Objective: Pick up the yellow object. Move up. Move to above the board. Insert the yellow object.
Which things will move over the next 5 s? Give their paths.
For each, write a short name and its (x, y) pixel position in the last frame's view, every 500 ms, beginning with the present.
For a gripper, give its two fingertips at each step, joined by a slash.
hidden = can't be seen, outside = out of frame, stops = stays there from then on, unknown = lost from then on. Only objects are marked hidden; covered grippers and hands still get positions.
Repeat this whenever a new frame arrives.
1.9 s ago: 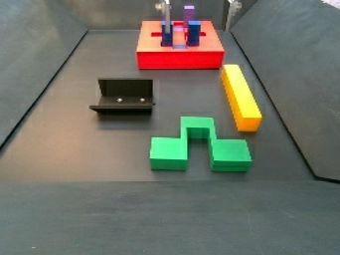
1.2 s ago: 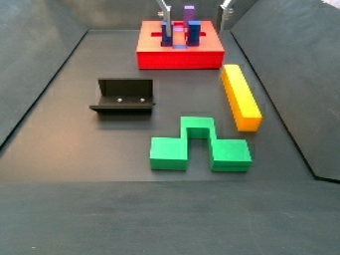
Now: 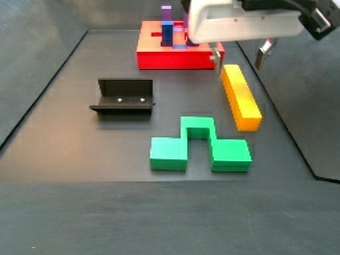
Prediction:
yellow bar: (241, 96) (241, 96) (241, 96) (241, 96) (241, 96) (242, 96) (247, 96) (249, 94) (248, 92) (259, 60) (276, 16)
gripper: (217, 71)/(255, 68) (214, 76)/(251, 75) (219, 87)/(255, 85) (223, 92)/(259, 90) (223, 94)/(259, 92) (231, 98)/(253, 96) (234, 96)/(250, 95) (235, 93)/(251, 92) (235, 92)/(251, 92) (242, 73)/(259, 72) (263, 2)/(285, 1)

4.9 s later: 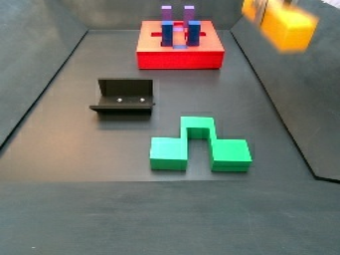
yellow bar: (276, 16) hidden hidden hidden hidden hidden (168, 3) (174, 7) (179, 10) (175, 10) (174, 9)
gripper: (258, 19)/(279, 18) outside outside outside outside outside outside (169, 9)/(182, 9) (173, 10)/(186, 10) (169, 10)/(182, 10) (167, 11)/(180, 11)

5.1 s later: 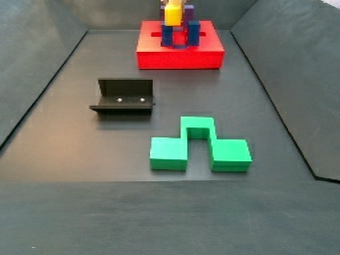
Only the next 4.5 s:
yellow bar: (174, 9) (175, 9) (178, 10) (179, 13) (178, 17) (177, 23) (177, 27) (177, 29) stops
gripper: (167, 11)/(180, 11) (167, 10)/(180, 10) (168, 11)/(181, 10) (170, 14)/(183, 13) (169, 19)/(182, 17) (170, 25)/(182, 24) (170, 29)/(182, 28) (171, 31)/(183, 30) stops

